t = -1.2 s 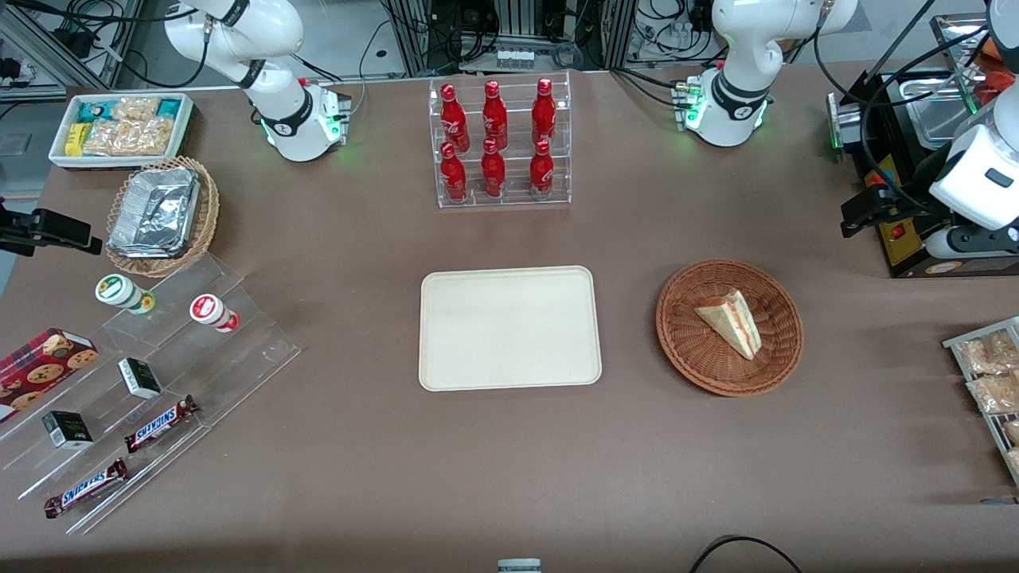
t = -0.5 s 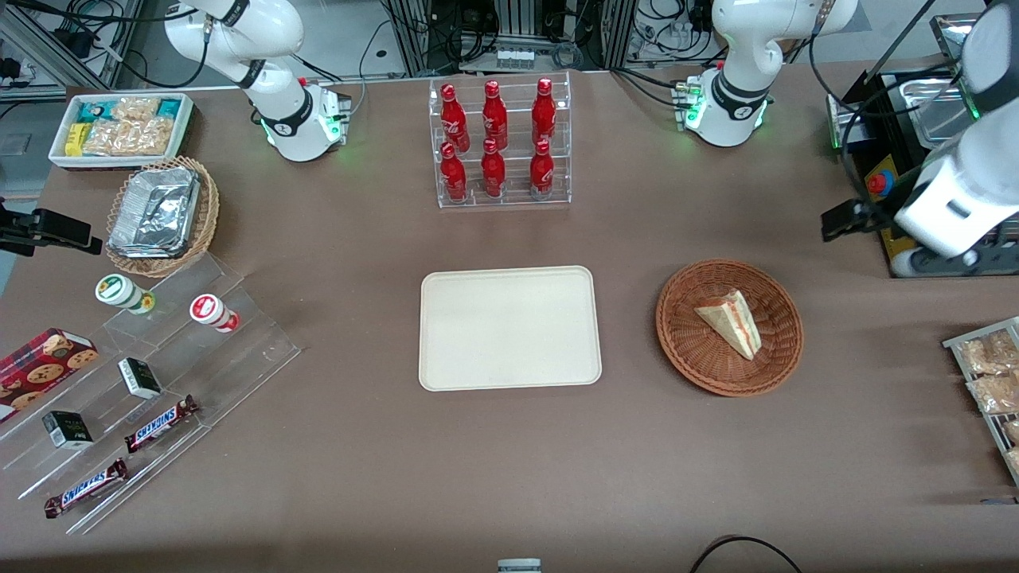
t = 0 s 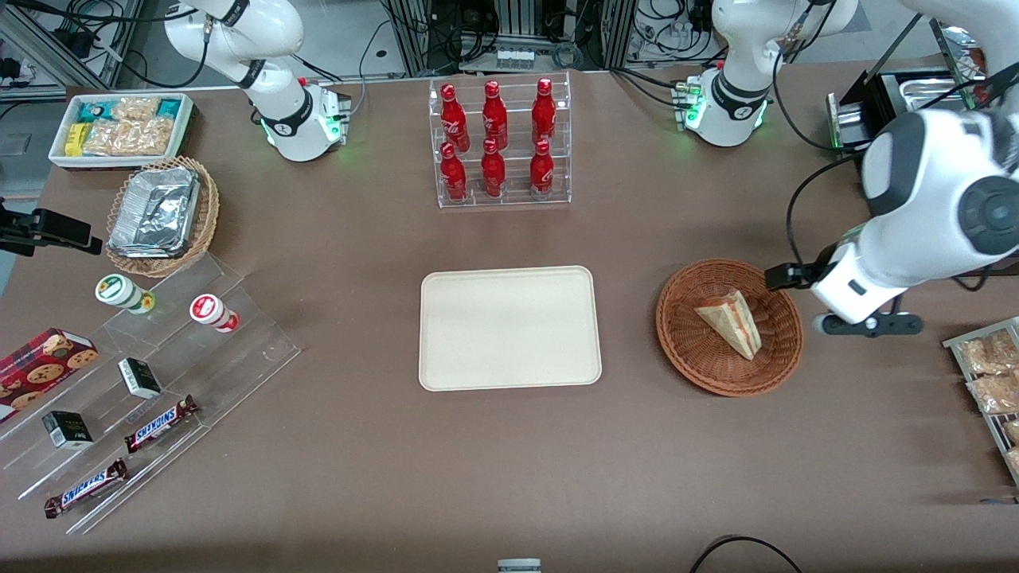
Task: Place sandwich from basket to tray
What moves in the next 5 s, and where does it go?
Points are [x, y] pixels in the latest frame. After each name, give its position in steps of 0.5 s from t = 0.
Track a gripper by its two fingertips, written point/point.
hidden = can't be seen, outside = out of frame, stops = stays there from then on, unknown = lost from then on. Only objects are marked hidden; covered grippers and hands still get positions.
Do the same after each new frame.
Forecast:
triangular sandwich: [731, 323] [731, 323] [731, 323] [731, 323] [731, 323] [731, 323] [724, 319] [684, 315] [597, 319] [545, 322] [511, 325]
gripper: [773, 285]/[828, 284] [735, 301]/[783, 294] [734, 317]/[767, 290] [732, 316]/[759, 285] [719, 322]/[745, 292] [719, 318]/[732, 301] [726, 309]/[732, 302] [682, 294]/[689, 290] [588, 295]/[596, 293] [515, 289]/[523, 287] [504, 302]/[512, 300]

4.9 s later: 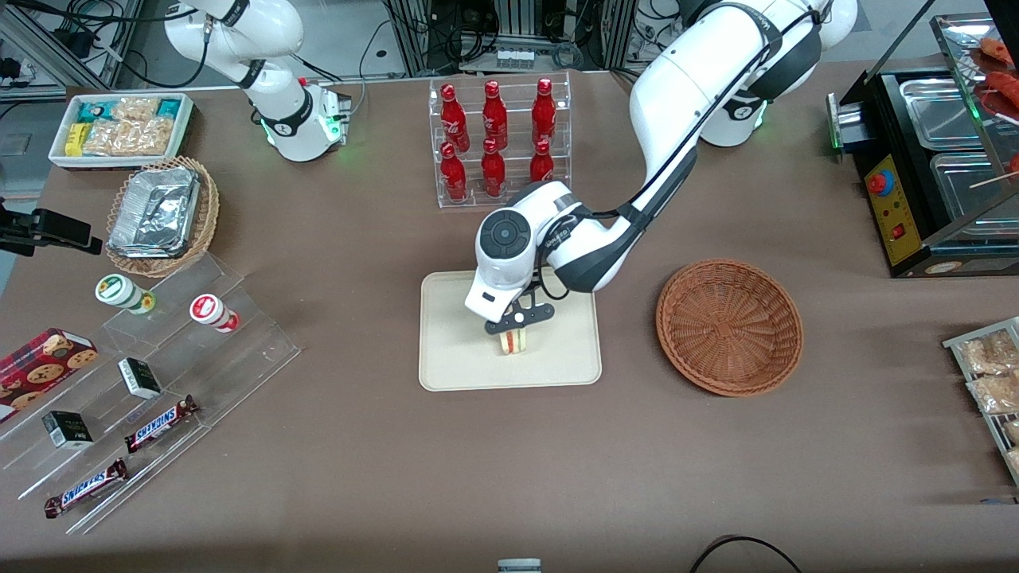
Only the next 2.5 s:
gripper: [504, 301]/[512, 299] [505, 309]/[513, 307] [500, 317]/[524, 309] [488, 309]/[532, 295] [542, 301]/[594, 290] [647, 298]/[703, 296]

